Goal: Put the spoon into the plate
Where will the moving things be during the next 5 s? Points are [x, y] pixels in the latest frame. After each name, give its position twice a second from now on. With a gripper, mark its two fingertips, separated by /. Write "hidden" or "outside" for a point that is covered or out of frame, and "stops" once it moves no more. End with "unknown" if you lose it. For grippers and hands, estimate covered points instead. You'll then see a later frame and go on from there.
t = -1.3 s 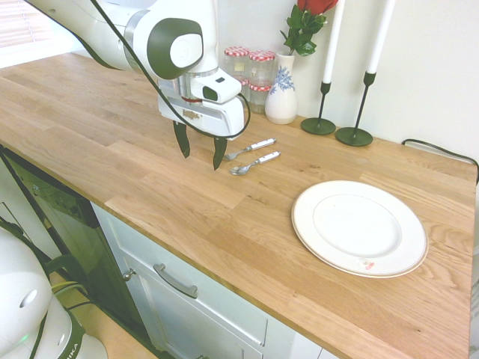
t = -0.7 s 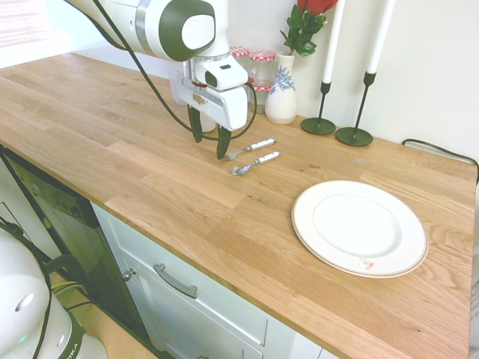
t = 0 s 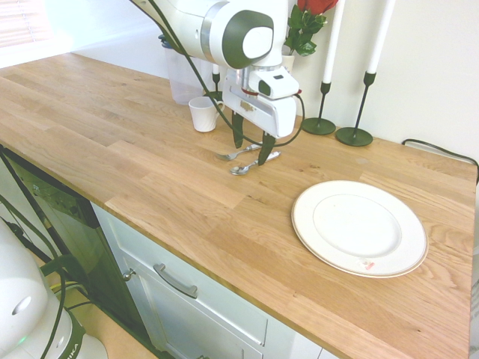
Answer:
white-handled metal spoon: [254, 163] [254, 163] [254, 163] [254, 163] [254, 163] [254, 163] [254, 163] [253, 162] [254, 153] [272, 143] [313, 170]
gripper: [262, 162]/[241, 147] [277, 162]/[256, 147] [275, 163]/[257, 147] [274, 168]/[256, 152] [275, 170]/[257, 154] [275, 169]/[261, 156] [269, 163]/[262, 157] [266, 160]/[265, 159] [266, 150]/[265, 149] [284, 132]/[283, 132] [332, 166]/[331, 165]

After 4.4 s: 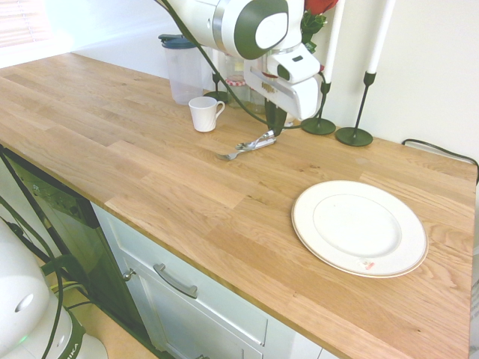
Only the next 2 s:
white-handled metal spoon: [263, 138] [308, 164] [329, 199] [339, 216] [342, 218]
gripper: [277, 133]/[276, 132] [325, 157]/[324, 156] [352, 197]/[350, 196] [354, 214]/[353, 213] [356, 212]/[355, 210]

